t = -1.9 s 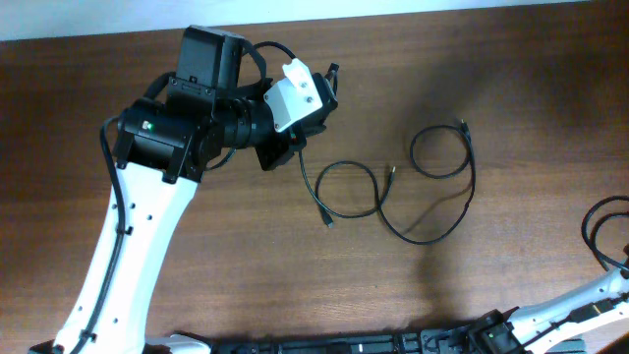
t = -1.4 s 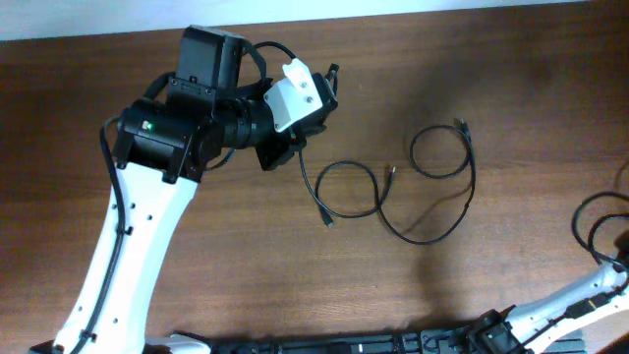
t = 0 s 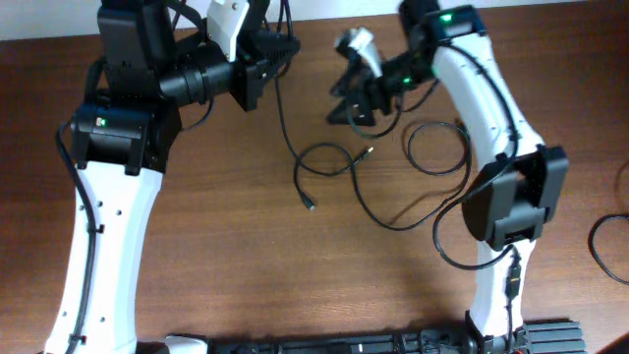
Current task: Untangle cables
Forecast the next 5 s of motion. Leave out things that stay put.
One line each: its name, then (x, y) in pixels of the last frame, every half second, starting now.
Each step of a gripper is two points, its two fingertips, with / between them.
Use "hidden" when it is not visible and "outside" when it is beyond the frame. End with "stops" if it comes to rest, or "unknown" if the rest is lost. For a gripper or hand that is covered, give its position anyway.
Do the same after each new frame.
black cable with gold plug: (298, 88) (298, 88) (298, 88) (301, 88) (311, 88) (316, 87) (360, 69) (344, 43) (351, 42) (375, 54) (463, 62)
black cable with black plugs: (393, 172) (393, 172) (393, 172) (393, 172) (393, 172) (395, 174) (403, 177) (403, 164) (403, 159) (397, 165) (397, 165)
robot's left gripper: (296, 45)/(296, 45) (308, 55)/(308, 55) (310, 57)/(310, 57) (303, 53)/(303, 53) (326, 71)/(326, 71) (320, 67)/(323, 71) (276, 68)/(318, 98) (257, 92)/(304, 114) (253, 98)/(300, 119) stops
robot's right gripper: (328, 117)/(329, 92) (284, 126)/(278, 97) (293, 121)/(293, 96) (304, 112)/(308, 87) (290, 88)/(292, 64) (294, 84)/(294, 84) (352, 39)/(352, 39) outside outside outside outside

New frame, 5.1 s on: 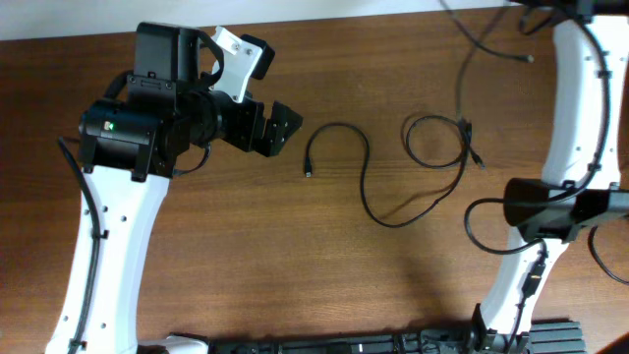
black cable with gold plug: (481, 64) (566, 87) (578, 106) (550, 98) stops
black cable with black plugs: (397, 165) (397, 165) (397, 165) (397, 165) (397, 165) (397, 165) (397, 165) (397, 165) (397, 165) (396, 163) (423, 145)
robot's right gripper: outside outside outside (618, 76)/outside (566, 70)/(605, 98) (483, 67)/(520, 88) (445, 79)/(491, 90) (435, 147)/(482, 160) (423, 183)/(466, 199) (412, 200)/(428, 208) (423, 207)/(423, 207)

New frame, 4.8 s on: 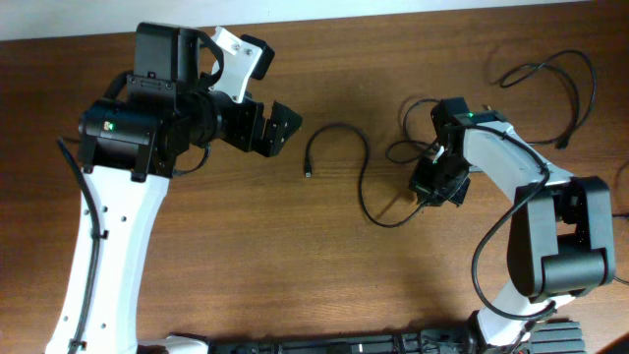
black cable with black plugs: (394, 159) (467, 123) (541, 86) (567, 116) (587, 139) (599, 142) (597, 137) (592, 152) stops
robot's right gripper: (419, 203)/(419, 204) (448, 154)/(448, 154) (598, 57)/(598, 57) outside outside outside outside outside (562, 44)/(619, 66) (509, 112)/(570, 126) (445, 106)/(500, 113)

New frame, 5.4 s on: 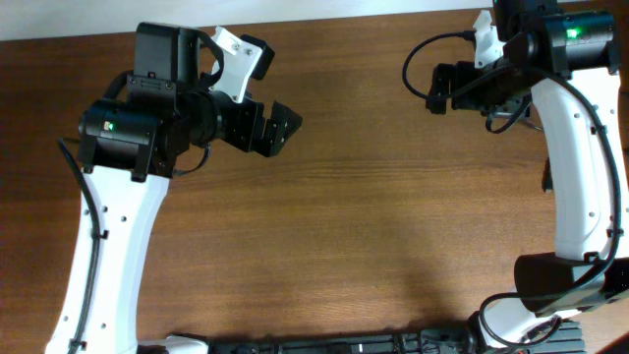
robot's left gripper: (252, 100)/(299, 121) (252, 100)/(299, 121) (235, 108)/(286, 127) (233, 138)/(280, 159) (225, 133)/(276, 155) (203, 168)/(259, 186) (200, 184)/(252, 197) (196, 205)/(248, 216) stops

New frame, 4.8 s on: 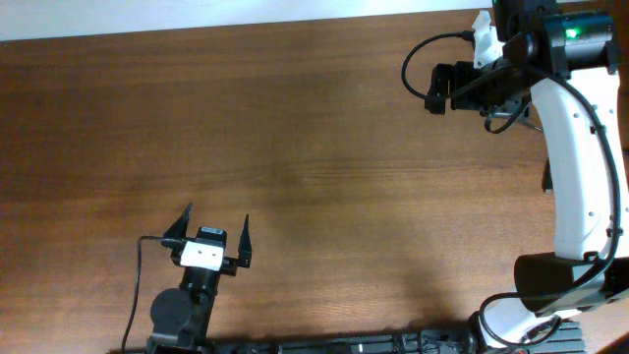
robot's right gripper: (427, 104)/(480, 109) (427, 104)/(480, 109) (433, 98)/(486, 100) (427, 138)/(474, 140) (431, 165)/(477, 165) (434, 179)/(481, 179) (439, 196)/(488, 194) (444, 191)/(496, 187) stops

